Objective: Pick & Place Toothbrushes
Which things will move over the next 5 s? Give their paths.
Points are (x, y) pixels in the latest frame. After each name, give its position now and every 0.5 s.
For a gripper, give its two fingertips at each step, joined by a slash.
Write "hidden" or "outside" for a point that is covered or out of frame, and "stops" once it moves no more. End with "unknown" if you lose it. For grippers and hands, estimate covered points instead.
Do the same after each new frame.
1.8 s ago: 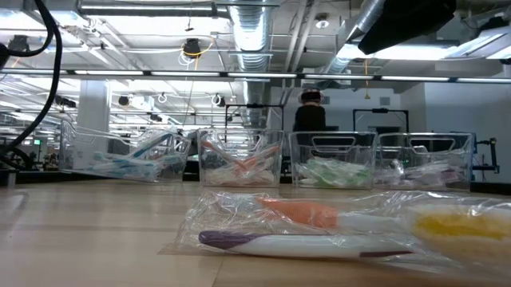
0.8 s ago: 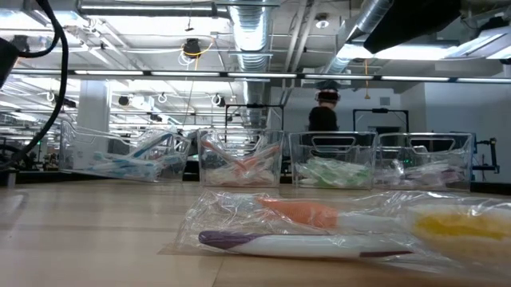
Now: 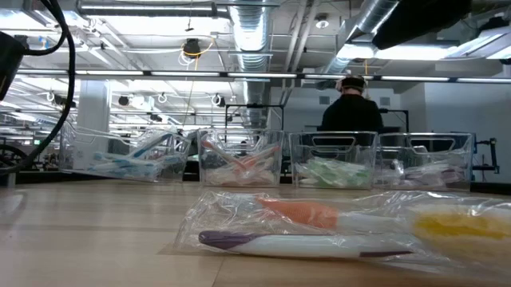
green wrapped toothbrush: hidden (25, 135) (78, 28) (118, 13) (135, 5) (158, 13) (180, 20) (199, 25) (223, 30) (224, 32) (236, 57)
robot's left gripper: outside outside outside outside outside outside outside outside outside outside (225, 1)/outside
robot's right gripper: (414, 2)/(379, 45) outside/(403, 32) outside/(356, 9) (249, 15)/(259, 36) (237, 41)/(246, 47) (238, 63)/(248, 65) (216, 25)/(227, 33) (205, 8)/(213, 23) (205, 8)/(213, 23) (211, 23)/(212, 24) (221, 47)/(222, 48)

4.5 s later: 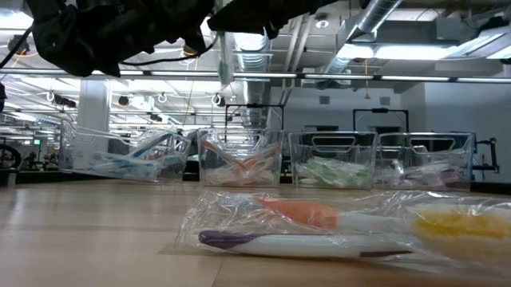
green wrapped toothbrush: (224, 32) (236, 57) (306, 54) (315, 97) (324, 141) (329, 167) stops
robot's left gripper: outside (225, 1)/outside (233, 33)/(224, 18) (233, 49)/(225, 38) (233, 66)/(224, 55) (230, 76)/(219, 73) (244, 31)/(232, 25) (233, 40)/(211, 31) (252, 86)/(222, 81) (256, 137)/(218, 141) (258, 231)/(229, 241)
robot's right gripper: (211, 23)/(212, 24) (221, 47)/(222, 48) (294, 67)/(294, 67) (321, 102)/(322, 102) (324, 147)/(330, 147) (318, 104)/(328, 109) (335, 35)/(341, 52) (363, 18)/(368, 35) (363, 40)/(365, 56) (344, 48)/(350, 66) (334, 25)/(341, 51)

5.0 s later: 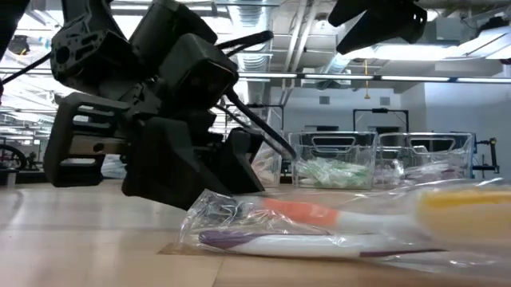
orange wrapped toothbrush: (371, 216) (353, 151) (297, 53) (252, 108) (248, 146) (244, 163) stops
purple wrapped toothbrush: (351, 246) (394, 224) (394, 224) (394, 224) (394, 224) (394, 224) (394, 224) (394, 224) (394, 224) (393, 223) (383, 218)
robot's left gripper: (258, 231)/(229, 241) (253, 164)/(251, 165) (248, 54)/(248, 54) (223, 108)/(223, 108) (235, 145)/(236, 145) (236, 131)/(243, 128) (236, 68)/(240, 59) (230, 48)/(225, 35) (199, 10)/outside outside (186, 9)/outside
robot's right gripper: (334, 25)/(341, 51) (341, 30)/(342, 52) (344, 54)/(349, 48) (352, 70)/(359, 59) (354, 76)/(360, 62) (355, 76)/(361, 63) (364, 90)/(365, 77) (383, 87)/(370, 97) (402, 71)/(375, 98) outside/(448, 254) (464, 252)/(458, 250)

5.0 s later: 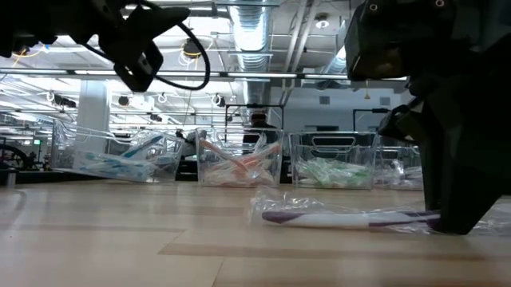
purple wrapped toothbrush: (383, 218) (391, 155) (360, 71) (341, 15) (369, 68) (397, 122) (415, 160) (417, 168) stops
robot's left gripper: (186, 9)/outside outside outside outside (164, 34)/(150, 22) (176, 46)/(166, 35) (176, 45)/(166, 36) (176, 36)/(167, 28) (177, 30)/(174, 26) (161, 36)/(161, 36) (156, 63)/(156, 63)
robot's right gripper: (464, 252)/(458, 250) (430, 169)/(427, 168) (349, 32)/(348, 32) (341, 19)/(341, 19) (394, 67)/(395, 67) (395, 111)/(396, 111) (395, 143)/(407, 142) (390, 120)/(398, 121) (420, 120)/(420, 122) (459, 99)/(459, 99) (427, 11)/(427, 11)

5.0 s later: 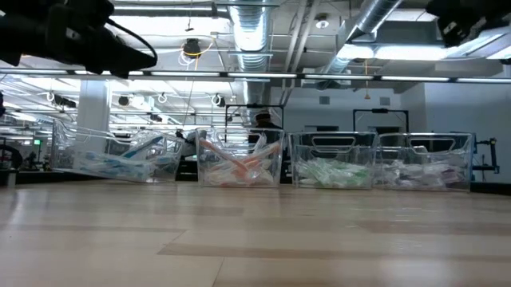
robot's left gripper: (156, 63)/(156, 63) (149, 71)/(149, 71) (130, 94)/(130, 94) (128, 82)/(127, 82) (127, 83)/(127, 83) (115, 60)/(115, 60) (124, 59)/(124, 59) (124, 50)/(124, 50) (129, 79)/(128, 79) (128, 109)/(128, 108) (127, 113)/(127, 113)
robot's right gripper: (427, 11)/(427, 11) (419, 50)/(419, 50) (418, 73)/(418, 73) (427, 58)/(427, 58) (410, 82)/(410, 82) (403, 87)/(403, 87) stops

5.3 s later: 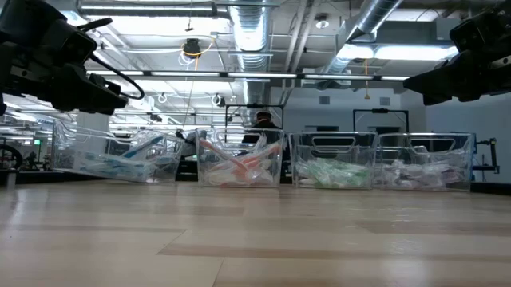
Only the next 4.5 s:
robot's left gripper: (124, 106)/(124, 106) (124, 81)/(124, 81) (121, 41)/(121, 41) stops

